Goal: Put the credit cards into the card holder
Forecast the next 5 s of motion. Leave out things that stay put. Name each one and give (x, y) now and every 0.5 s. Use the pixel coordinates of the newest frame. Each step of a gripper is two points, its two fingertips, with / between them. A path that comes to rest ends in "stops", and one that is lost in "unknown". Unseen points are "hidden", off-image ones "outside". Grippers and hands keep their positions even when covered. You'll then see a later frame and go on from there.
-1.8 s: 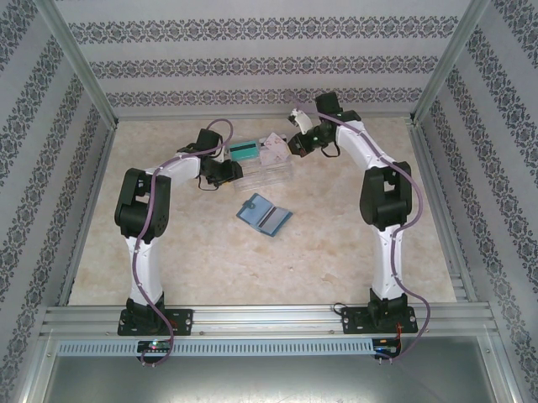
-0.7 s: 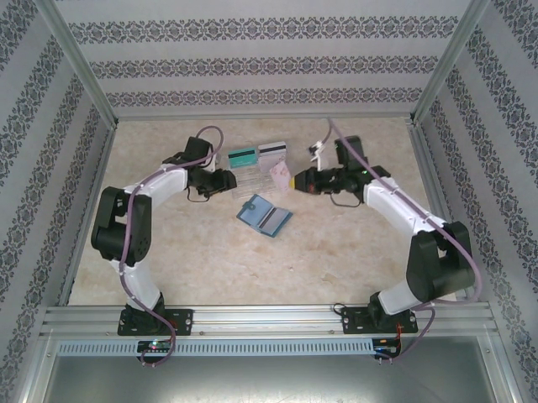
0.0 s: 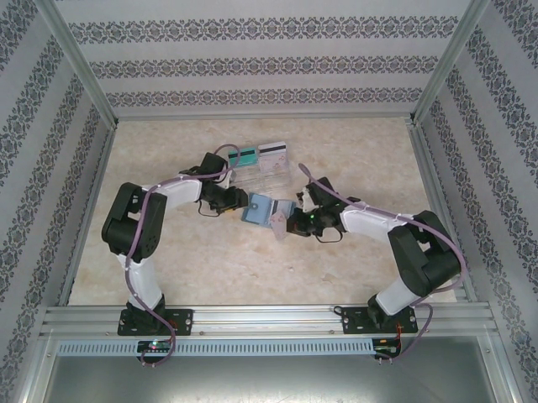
pink floral credit card: (279, 225) (284, 213) (283, 205) (280, 204) (276, 205) (273, 208) (270, 211) stops
robot's left gripper: (235, 208)/(246, 205) (253, 215)/(263, 213) (253, 215)/(262, 214) (253, 215)/(262, 214) (253, 215)/(261, 214) (253, 215)/(261, 214) (253, 215)/(260, 214) (253, 215)/(260, 214) (253, 215)/(260, 214) (252, 215)/(261, 213) (244, 211)/(253, 209)
robot's right gripper: (287, 230)/(288, 230) (297, 221)/(298, 221) (290, 207)/(291, 207) (287, 209)/(287, 209) (283, 210)/(284, 210) (285, 215)/(285, 215) (276, 217)/(277, 217) (280, 215)/(280, 215) (272, 218)/(272, 218) (269, 217)/(275, 219) (280, 212)/(290, 213)

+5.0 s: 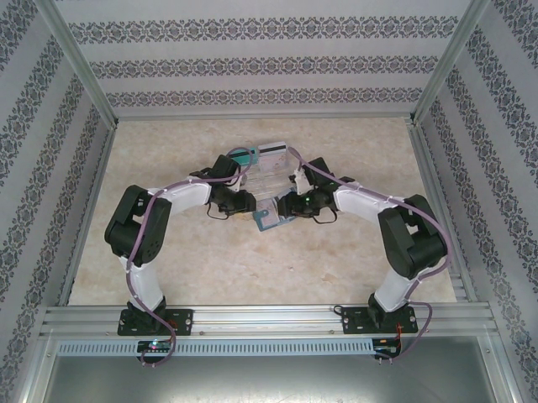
robot's left gripper: (244, 211)/(253, 209) (243, 212)/(254, 210) (245, 211)/(255, 209) (249, 205)/(258, 203) (275, 204)/(280, 202) (279, 205)/(280, 205) (280, 205)/(280, 205) (281, 204)/(281, 204) (281, 204)/(281, 204) (279, 204)/(279, 204) (275, 206)/(275, 206)
robot's right gripper: (279, 212)/(290, 213) (293, 199)/(304, 201) (289, 205)/(300, 207) (288, 206)/(298, 208) (289, 202)/(300, 204) (287, 204)/(297, 206) (286, 202)/(296, 205) (281, 198)/(292, 201) (280, 200)/(290, 203) (278, 196)/(288, 199) (286, 201)/(296, 204)

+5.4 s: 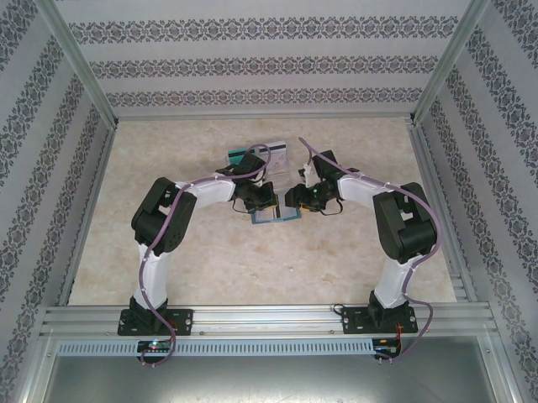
robot's right gripper: (286, 205)/(297, 208) (281, 201)/(292, 203) (279, 199)/(290, 201) (276, 197)/(286, 199) (273, 196)/(284, 198) (279, 196)/(291, 197) (279, 193)/(291, 195) (279, 201)/(291, 203) (283, 201)/(296, 202) (281, 204)/(293, 206) (279, 204)/(290, 206)

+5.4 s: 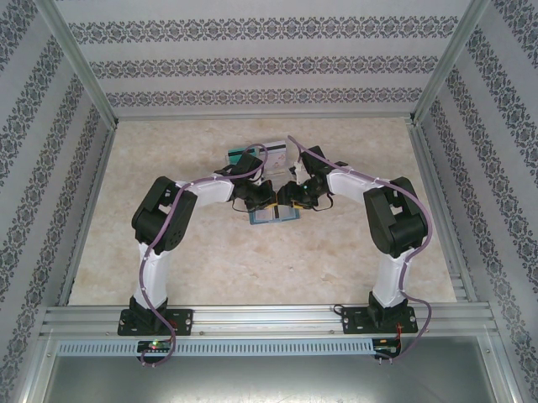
pink floral credit card: (266, 209) (262, 210) stops
blue card holder: (274, 209) (269, 209) stops
robot's left gripper: (276, 204)/(276, 204) (276, 200)/(276, 200) (266, 201)/(272, 198) (247, 184)/(256, 178) (228, 211)/(238, 205) (232, 216)/(241, 211) (235, 216)/(241, 212) (239, 216)/(244, 212) stops
robot's right gripper: (278, 203)/(290, 206) (277, 200)/(288, 203) (274, 198)/(285, 201) (267, 205)/(277, 207) (271, 203)/(282, 204) (273, 204)/(284, 204) (269, 205)/(281, 205) (269, 202)/(281, 201) (269, 200)/(280, 199) (255, 198)/(266, 198) (252, 202)/(262, 203)

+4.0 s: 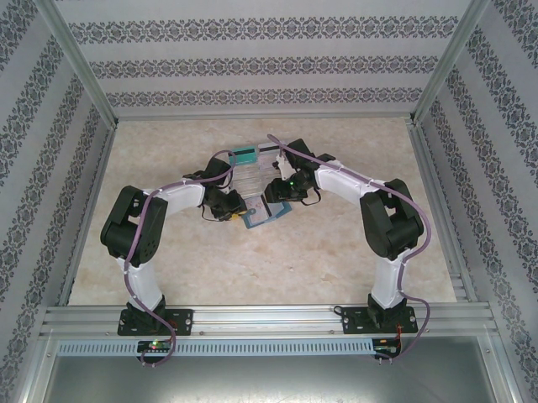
robot's left gripper: (240, 215)/(245, 212) (240, 213)/(246, 210) (242, 213)/(244, 212) (242, 213)/(244, 211) (241, 211)/(243, 210) (240, 212)/(242, 210) (240, 212)/(242, 211) (240, 212)/(242, 211) (248, 200)/(249, 199) (254, 198)/(254, 198) (254, 203)/(254, 203)
robot's right gripper: (269, 200)/(281, 199) (256, 198)/(266, 198) (252, 202)/(262, 203) (248, 200)/(259, 200) (260, 208)/(279, 201) (254, 212)/(274, 203) (256, 211)/(271, 205) (263, 207)/(268, 206) (261, 208)/(263, 208) (258, 208)/(261, 209) (258, 201)/(267, 203)

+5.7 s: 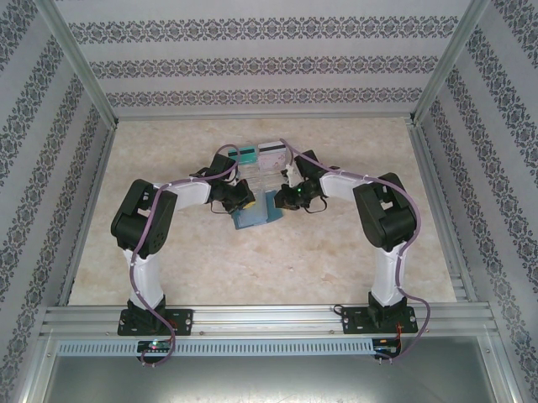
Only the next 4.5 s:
robot's left gripper: (254, 203)/(254, 202) (265, 199)/(265, 199) (267, 206)/(267, 206) (266, 206)/(266, 206) (267, 201)/(267, 201) (267, 201)/(267, 201) (267, 207)/(267, 207) stops
robot's right gripper: (275, 206)/(277, 207) (275, 207)/(276, 207) (273, 206)/(280, 208) (270, 194)/(276, 195) (272, 183)/(280, 183) (279, 155)/(299, 148) (279, 162)/(299, 148) (274, 166)/(293, 150) (274, 161)/(293, 146) (277, 158)/(291, 148)

